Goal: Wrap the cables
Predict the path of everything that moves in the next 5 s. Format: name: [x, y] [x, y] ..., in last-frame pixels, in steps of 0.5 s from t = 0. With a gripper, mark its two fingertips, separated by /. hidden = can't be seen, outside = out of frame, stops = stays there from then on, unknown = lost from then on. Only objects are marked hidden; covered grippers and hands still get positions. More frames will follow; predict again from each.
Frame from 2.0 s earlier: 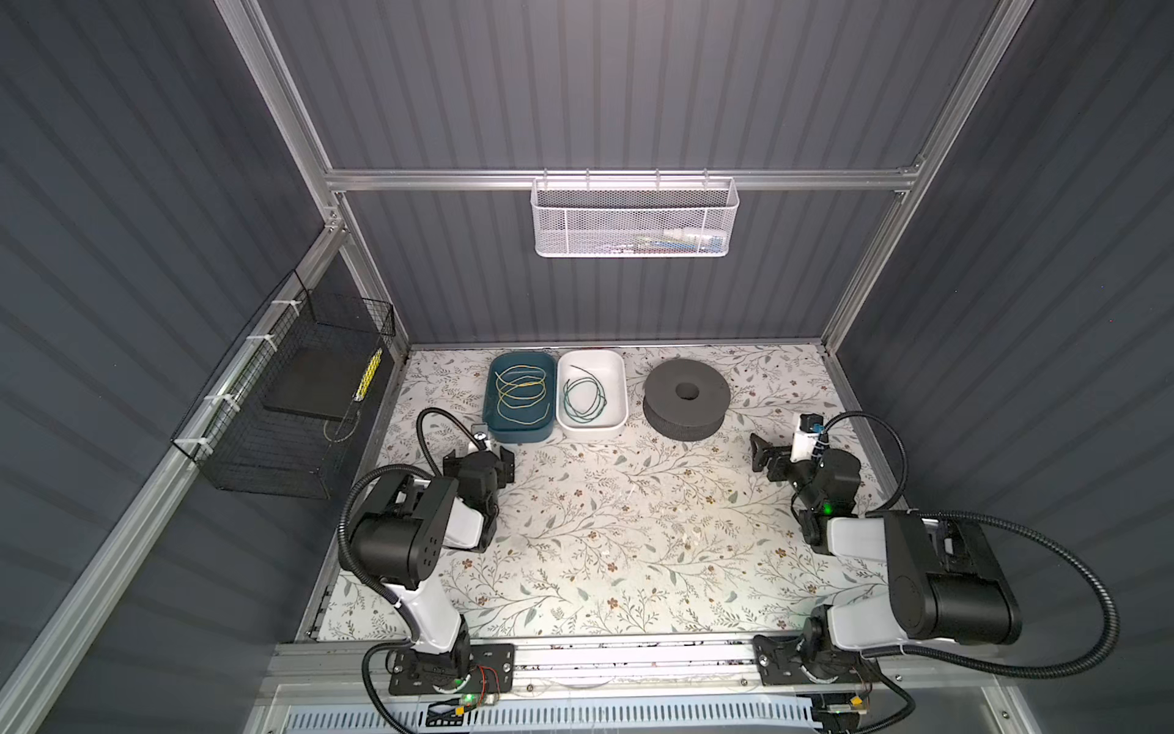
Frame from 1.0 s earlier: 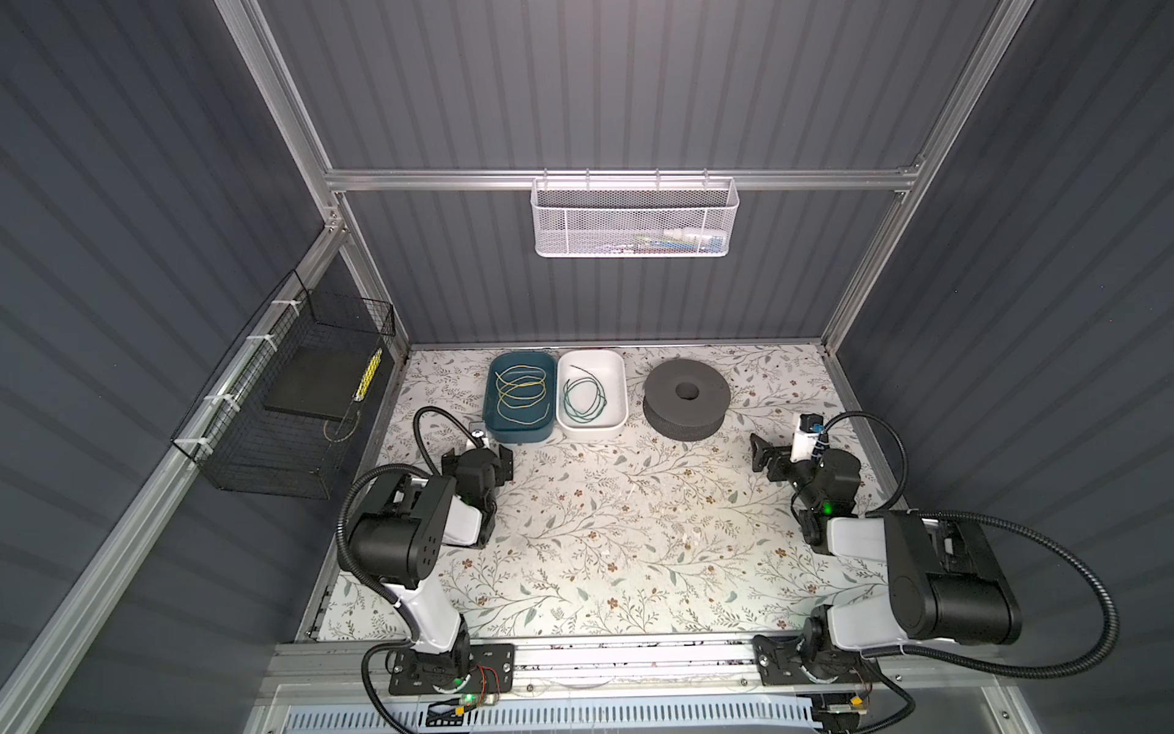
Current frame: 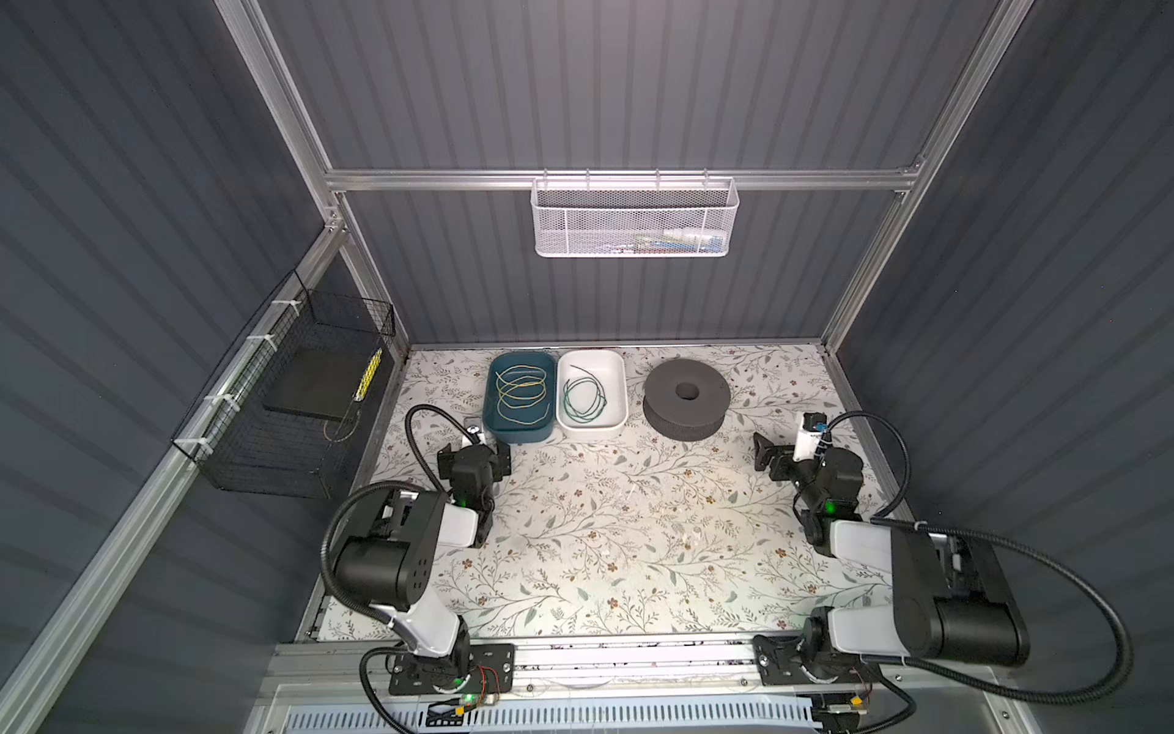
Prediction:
dark grey spool: [686, 398] [686, 398] [686, 398] [686, 398] [686, 398] [684, 395] [681, 391] [681, 389] [683, 393] [687, 406] [676, 445]
robot's left gripper: [450, 446]/[495, 441] [410, 387]/[461, 367] [437, 478]/[472, 449] [502, 475]/[525, 452] [500, 465]/[515, 442] [500, 467]/[515, 443] [501, 466]/[515, 442] [501, 470]/[515, 445] [501, 464]/[515, 439] [496, 460]/[514, 436] [491, 461]/[510, 438]
robot's right gripper: [756, 433]/[797, 429] [768, 359]/[814, 363] [748, 419]/[779, 436] [726, 432]/[745, 449] [712, 425]/[713, 433] [711, 405]/[711, 413] [707, 400]/[707, 408] [705, 401]/[705, 402] [707, 399]/[707, 400] [714, 411]/[714, 412] [710, 454]/[709, 454]

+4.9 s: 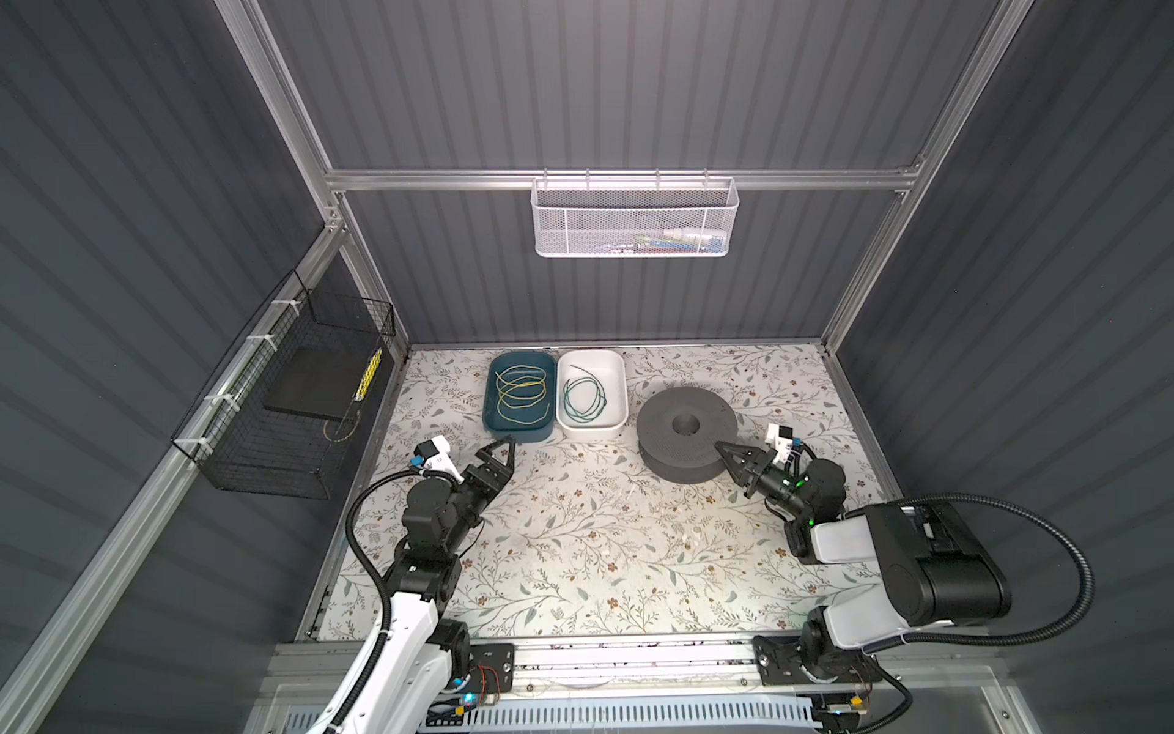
dark grey spool: [688, 433] [627, 494] [607, 501] stops
robot's left gripper: [493, 462]/[512, 438] [491, 470]/[509, 447] [488, 475]/[505, 452] [490, 485]/[511, 457] [488, 428]/[511, 407] [515, 395]/[528, 379] [528, 397]/[536, 385] [531, 374]/[535, 367] [532, 374]/[532, 373] [525, 375]/[534, 360] [519, 366]/[520, 365]
robot's right gripper: [716, 445]/[716, 446] [661, 498]/[661, 499] [640, 510]/[640, 512] [646, 512]/[651, 524] [676, 499]/[689, 506] [696, 506]/[699, 508] [703, 508]/[707, 511] stops

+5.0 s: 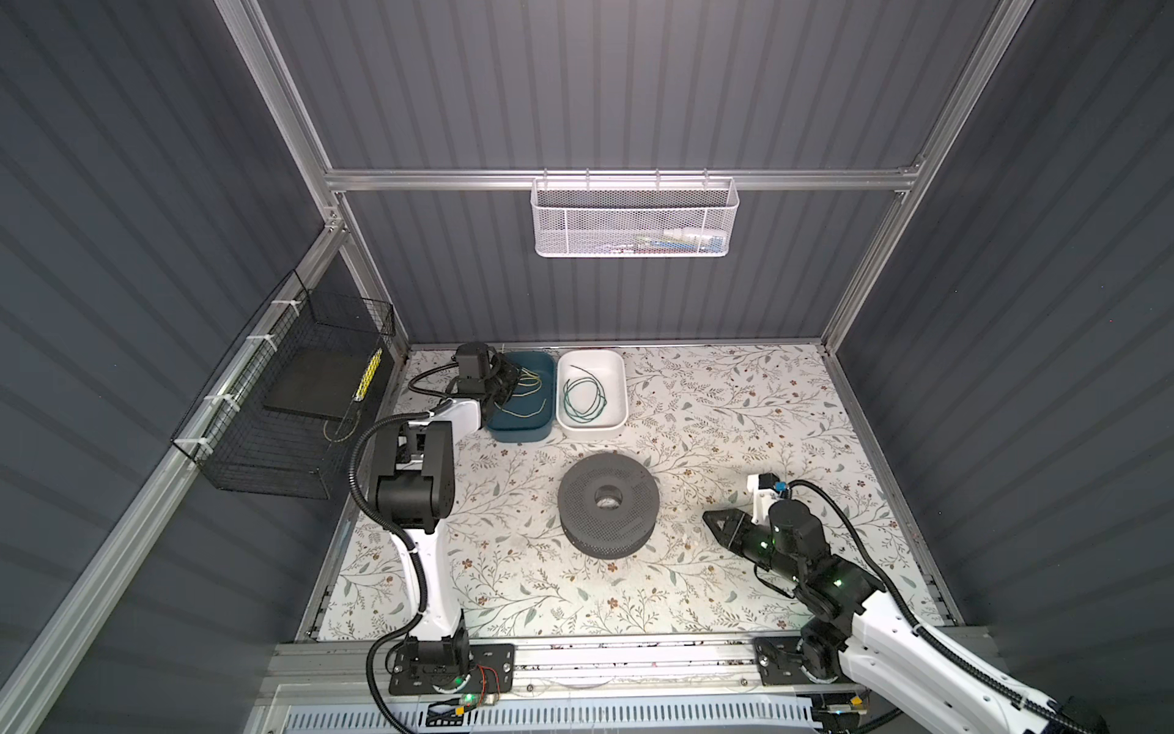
yellow cable: [516, 385] [517, 370] [525, 338] [570, 344] [603, 401] [608, 424] [611, 424] [624, 413] [642, 384] [663, 378] [672, 390]
robot's left gripper: [519, 366]/[520, 365] [521, 350]/[521, 350] [516, 315]/[516, 314] [572, 350]/[572, 350] [598, 413]/[599, 413] [605, 432]/[605, 432] [606, 434]/[606, 434] [589, 422]/[589, 422] [566, 395]/[568, 393] [561, 346]/[584, 344] [601, 388]/[633, 394]
robot's right gripper: [704, 512]/[709, 515] [703, 508]/[708, 511] [702, 498]/[707, 501] [668, 436]/[680, 438] [642, 406]/[657, 403] [637, 412]/[650, 408] [635, 407]/[636, 407] [674, 410]/[674, 410] [680, 394]/[680, 394] [709, 383]/[709, 383] [707, 395]/[707, 395]

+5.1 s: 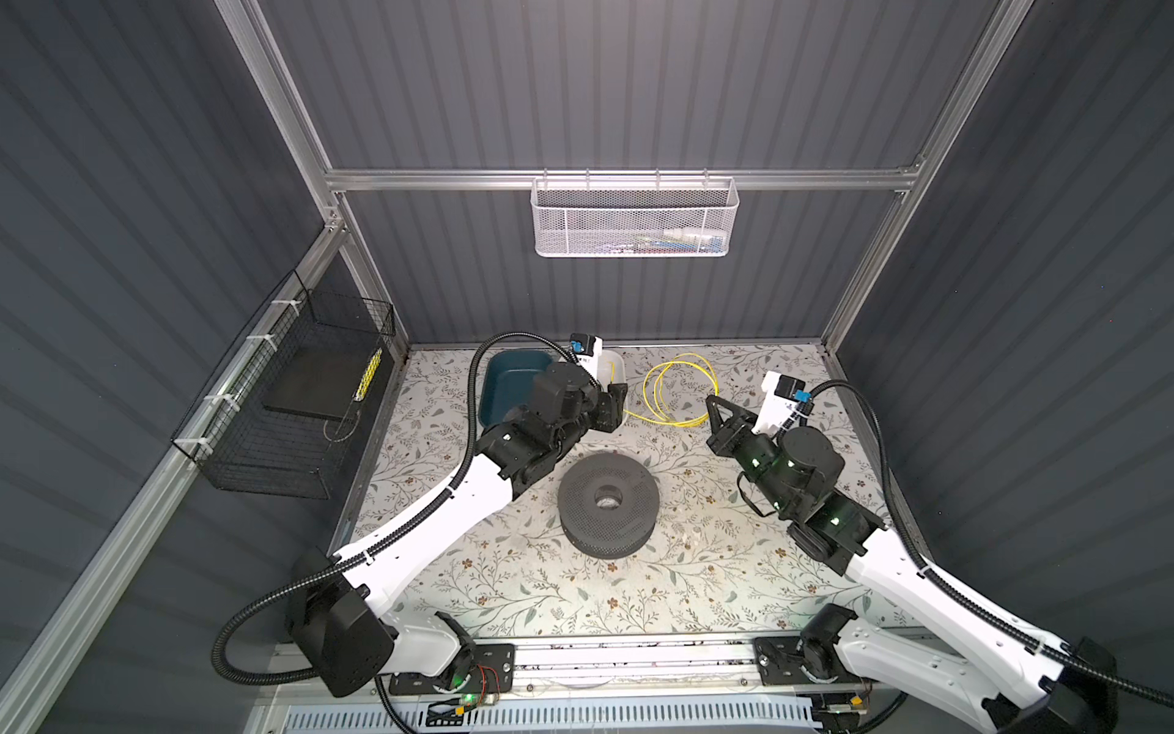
yellow cable: [673, 393] [669, 395] [665, 385] [670, 384] [669, 410] [667, 416] [664, 420] [666, 425] stops
robot's left gripper: [598, 383]/[627, 388] [620, 373]/[621, 373] [578, 393]/[579, 393] [524, 379]/[544, 369] [661, 411]/[683, 431] [685, 423]/[704, 447] [701, 443]/[702, 444] [703, 450]/[703, 451] stops
robot's right gripper: [709, 396]/[709, 396] [713, 406]/[713, 406] [708, 384]/[708, 384] [719, 387]/[719, 387] [711, 409]/[711, 409] [704, 421]/[704, 421] [704, 420]/[704, 420] [703, 425]/[709, 426] [739, 416]/[747, 421] [699, 424]/[705, 427] [699, 423]/[700, 423]

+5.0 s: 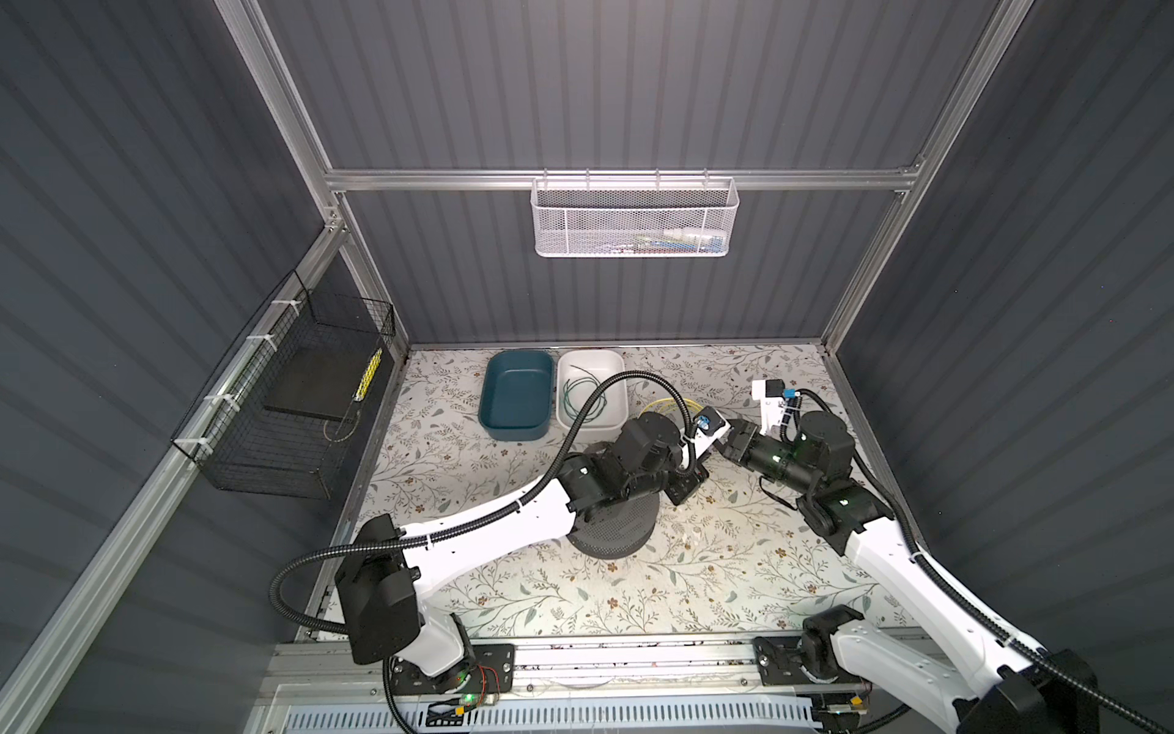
yellow cable: [670, 428] [714, 418] [761, 391] [766, 388] [750, 395] [713, 411] [680, 428] [663, 447] [660, 451] stops
robot's left gripper: [708, 454]/[709, 455] [694, 454]/[695, 455] [629, 460]/[630, 461] [605, 465]/[606, 466] [589, 462]/[589, 463] [543, 430]/[577, 458] [703, 401]/[723, 432] [740, 398]/[751, 415] [746, 406]/[754, 419] [748, 414]/[750, 416] [746, 419]/[747, 420]
robot's right gripper: [699, 423]/[700, 423] [749, 399]/[749, 399] [821, 361]/[821, 361] [831, 355]/[831, 355] [810, 363]/[810, 363] [793, 365]/[793, 365] [752, 377]/[752, 377] [748, 389]/[748, 389] stops

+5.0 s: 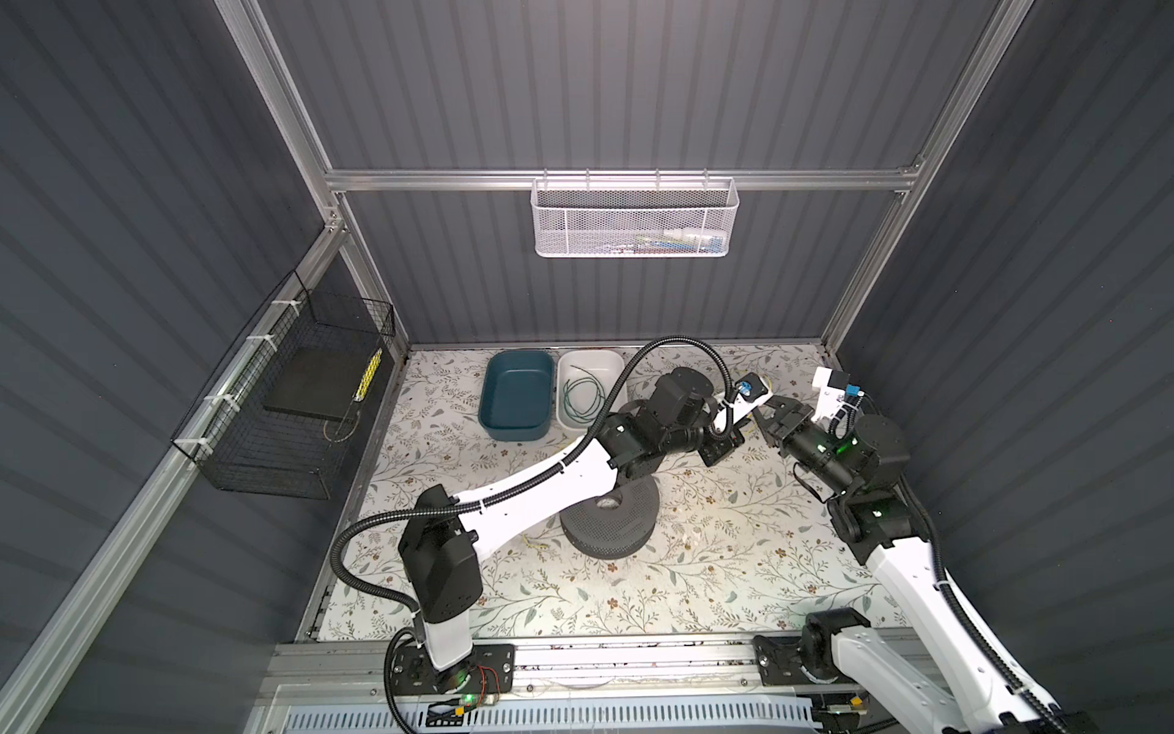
yellow cable: [653, 451] [644, 458] [636, 462] [631, 459] [627, 459] [629, 459] [631, 459] [646, 446] [664, 430] [681, 424] [693, 424]
robot's left gripper: [746, 419]/[747, 420] [725, 432]/[726, 433] [704, 442]/[704, 443] [683, 446]/[684, 447] [678, 443]/[679, 444] [680, 445]/[681, 446] [684, 446]/[685, 447] [693, 441]/[694, 442] [682, 446]/[683, 447] [652, 479]/[653, 481] [628, 479]/[629, 481]
robot's right gripper: [745, 394]/[746, 396] [752, 398]/[757, 404] [750, 415]/[763, 425] [749, 437]/[763, 447] [724, 436]/[734, 444] [712, 432]/[721, 438] [697, 426]/[702, 430] [701, 426]/[702, 426] [718, 401]/[719, 401] [781, 364]/[781, 364] [823, 351]/[824, 351]

